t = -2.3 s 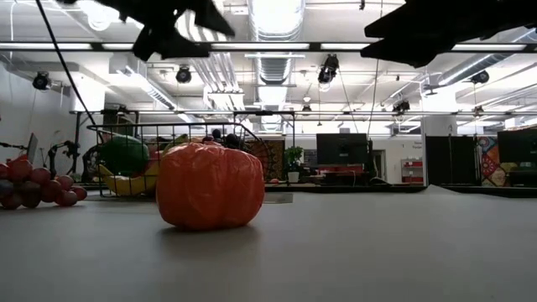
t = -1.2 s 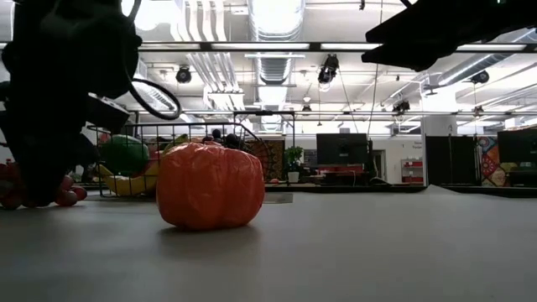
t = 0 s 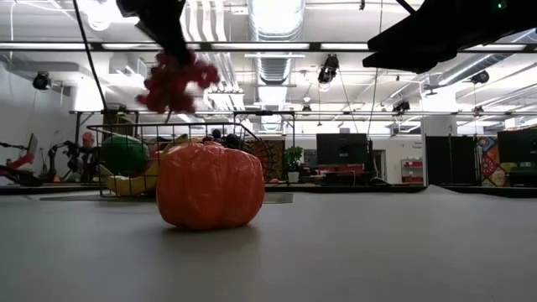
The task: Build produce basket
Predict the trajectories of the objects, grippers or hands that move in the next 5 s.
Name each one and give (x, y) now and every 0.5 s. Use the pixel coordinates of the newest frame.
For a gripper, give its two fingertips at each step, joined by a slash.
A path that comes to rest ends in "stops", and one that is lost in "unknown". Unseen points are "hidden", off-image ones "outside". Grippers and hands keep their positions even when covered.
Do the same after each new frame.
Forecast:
red grape bunch: (175, 82) (165, 96) (158, 129) (156, 139) stops
small red-orange pumpkin: (210, 186) (210, 186) (210, 186) (210, 186) (210, 186) (210, 186) (210, 186) (210, 186) (209, 187) (209, 188) (207, 153)
robot's left gripper: (183, 67)/(184, 67) (173, 79)/(175, 80) (167, 115)/(169, 116) (169, 124)/(174, 130) (170, 115)/(179, 127) (175, 87)/(185, 95) (200, 59)/(192, 48) (219, 102)/(199, 85) (234, 151)/(211, 141) (224, 170)/(206, 156) (223, 170)/(203, 163)
robot's right gripper: (369, 46)/(365, 62) (368, 43)/(365, 63) (363, 25)/(362, 56) (357, 11)/(359, 46) (356, 12)/(359, 49) (351, 20)/(347, 60) (339, 54)/(325, 82) (348, 58)/(327, 80) (353, 58)/(328, 80) stops

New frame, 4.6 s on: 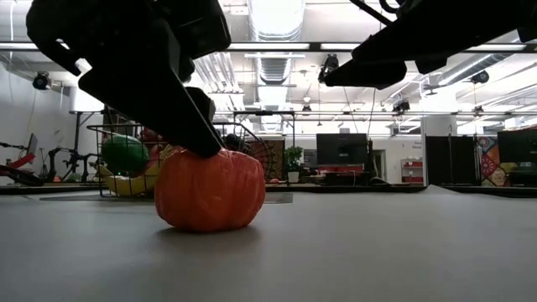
small red-orange pumpkin: (209, 189) (207, 144) (205, 99) (195, 95) (181, 119) (166, 143) stops
robot's left gripper: (224, 170)/(206, 157) (223, 165)/(204, 157) (232, 68)/(231, 52) (176, 97)/(190, 97) (171, 125)/(183, 124) (170, 123)/(185, 122) (178, 102)/(190, 99) (175, 86)/(187, 81) (177, 80)/(189, 74) (181, 70)/(192, 62) (192, 46)/(201, 34)
robot's right gripper: (353, 58)/(329, 82) (353, 58)/(329, 82) (356, 66)/(332, 88) (354, 66)/(332, 90) (376, 65)/(368, 102) (456, 69)/(465, 96) outside outside outside outside (356, 54)/(364, 68)

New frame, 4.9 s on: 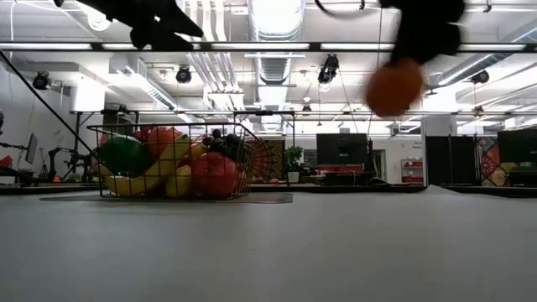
round orange fruit: (394, 87) (258, 57) (238, 116) (239, 126) (240, 135) stops
robot's left gripper: (191, 48)/(201, 37) (187, 35)/(194, 22) (183, 28)/(190, 13) (183, 30)/(190, 17) (180, 53)/(171, 38) (154, 55)/(133, 49) (128, 48)/(123, 47) (126, 62)/(126, 62) (127, 65)/(127, 65) (128, 73)/(128, 73) (129, 80)/(129, 80)
robot's right gripper: (400, 72)/(409, 86) (264, 44)/(270, 54) (243, 104)/(249, 109) (243, 119)/(251, 124) (245, 89)/(252, 98) (305, 45)/(301, 58) (362, 38)/(353, 52) (395, 30)/(383, 45) (415, 29)/(400, 46) (426, 16)/(408, 36) (423, 32)/(405, 49)

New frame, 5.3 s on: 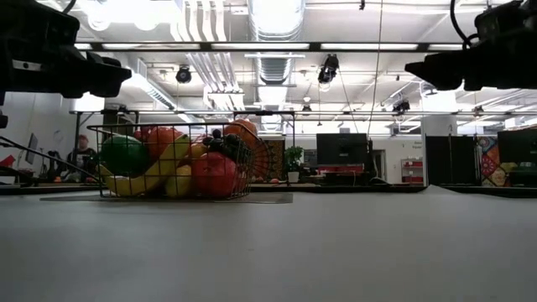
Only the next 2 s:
robot's right gripper: (422, 78)/(404, 83) (414, 102)/(408, 103) stops

